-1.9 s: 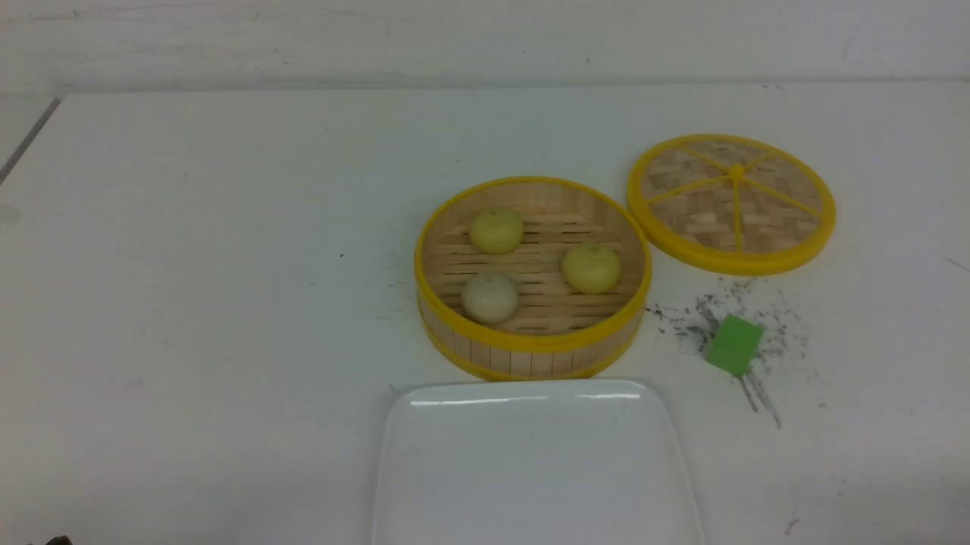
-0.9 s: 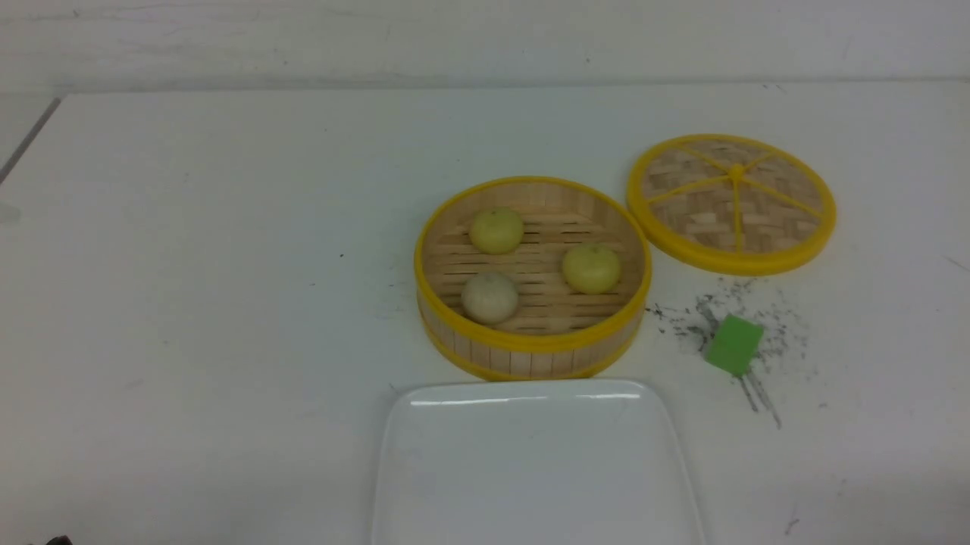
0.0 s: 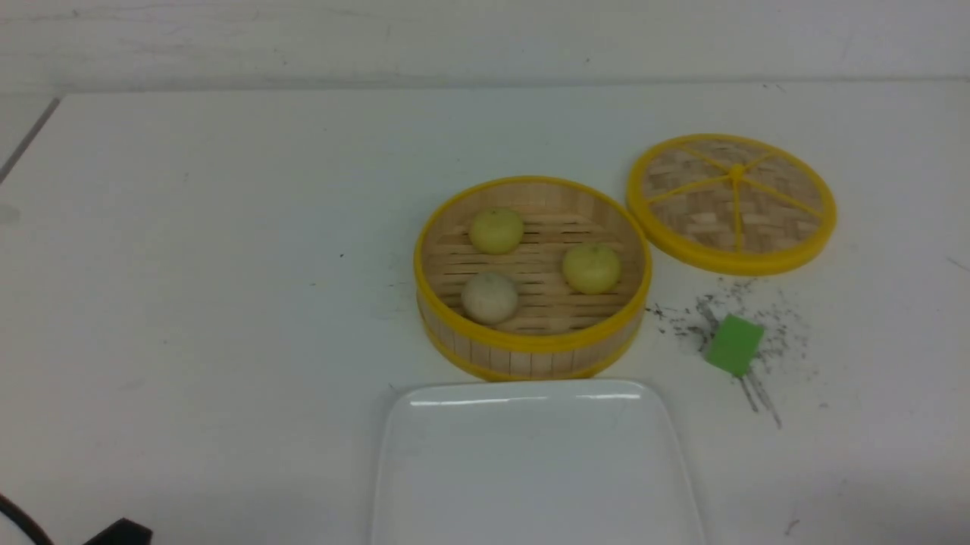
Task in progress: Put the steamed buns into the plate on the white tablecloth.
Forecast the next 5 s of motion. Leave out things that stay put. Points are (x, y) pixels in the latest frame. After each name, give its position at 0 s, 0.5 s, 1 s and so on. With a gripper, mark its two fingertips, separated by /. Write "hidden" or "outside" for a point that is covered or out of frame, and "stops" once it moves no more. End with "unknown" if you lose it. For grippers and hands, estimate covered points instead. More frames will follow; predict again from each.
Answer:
yellow steamed bun: (591, 268) (591, 268) (591, 268) (591, 268) (590, 270) (617, 243) (619, 421) (614, 477) stops
white steamed bun: (490, 297) (490, 297) (490, 297) (490, 297) (490, 297) (490, 297) (490, 297) (490, 297) (490, 297) (490, 297) (493, 274)
robot's left gripper: outside/(131, 537) (31, 490)/(32, 490) outside (171, 524)/(175, 523) (168, 526)/(177, 523) (166, 527)/(176, 523) (164, 519)/(175, 515) (146, 444)/(169, 434) (200, 353)/(240, 335) (443, 304)/(481, 298) (487, 283)/(521, 286)
robot's right gripper: outside outside (802, 362)/(804, 363) (623, 265)/(634, 266) (571, 241)/(611, 233) (595, 221)/(598, 220) (611, 403)/(616, 402) (561, 433)/(608, 418) (888, 360)/(889, 360) outside outside

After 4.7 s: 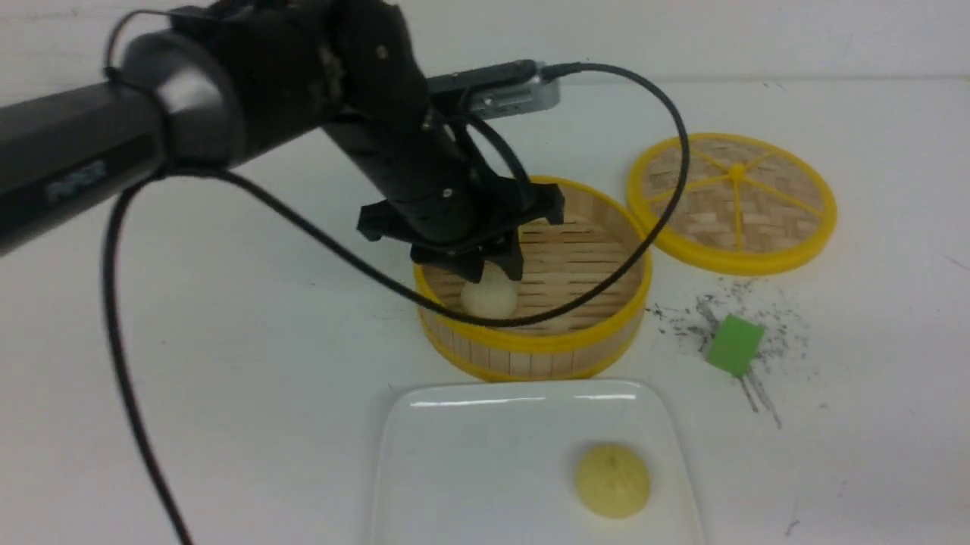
white steamed bun: (490, 297) (495, 258) (501, 220) (489, 329) (473, 475) (482, 494) (482, 494) (482, 494) (482, 494) (482, 494) hidden
yellow steamed bun: hidden hidden (496, 230) (496, 230) (496, 230) hidden (495, 231) (490, 253) (479, 343) (468, 433) hidden
robot's left gripper: (485, 273)/(522, 270) (486, 290)/(519, 294) (501, 258)/(503, 258) (454, 183)/(458, 183) (464, 462)/(472, 463) (478, 375)/(540, 382) (464, 218)/(516, 211) (498, 237)/(511, 237) outside (463, 423)/(467, 424) outside
robot's right gripper: outside outside outside outside outside outside (966, 447)/outside (963, 452)/outside (964, 451)/outside (961, 453)/outside (956, 457)/outside

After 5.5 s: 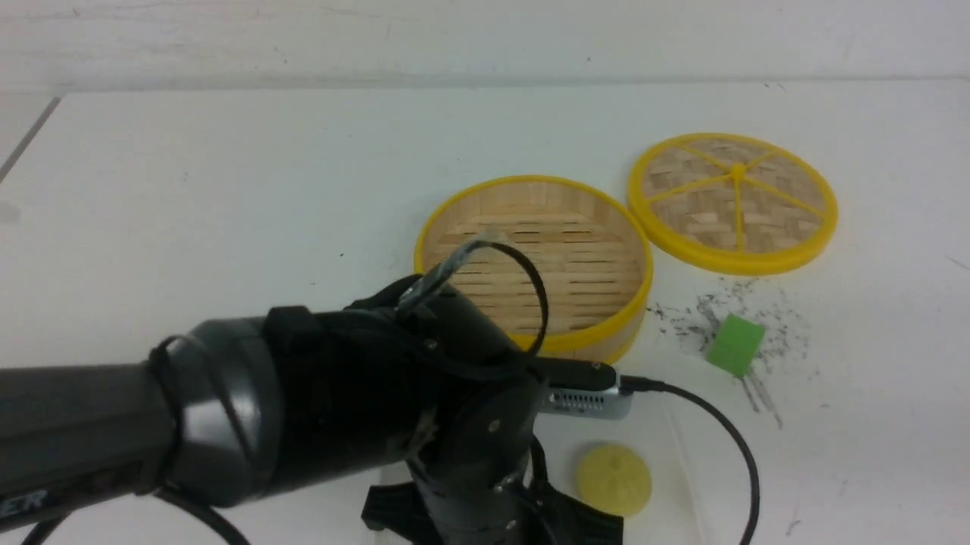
robot's left gripper: outside (488, 488)/(554, 501) (487, 484)/(553, 497) (490, 480)/(555, 493) (493, 476)/(543, 485) (494, 484)/(495, 484) (381, 376)/(381, 376) (77, 165)/(77, 165) (98, 494)/(99, 494) (314, 411)/(316, 411) (296, 421)/(300, 422)

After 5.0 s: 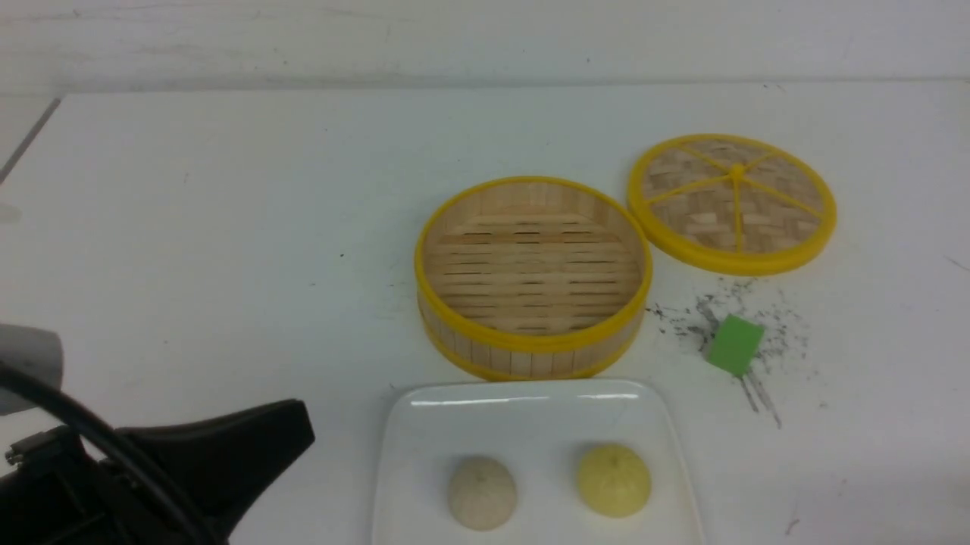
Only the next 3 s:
robot's left gripper: (297, 421)/(300, 421) (193, 431)/(199, 434) (45, 515)/(54, 515) outside outside outside outside

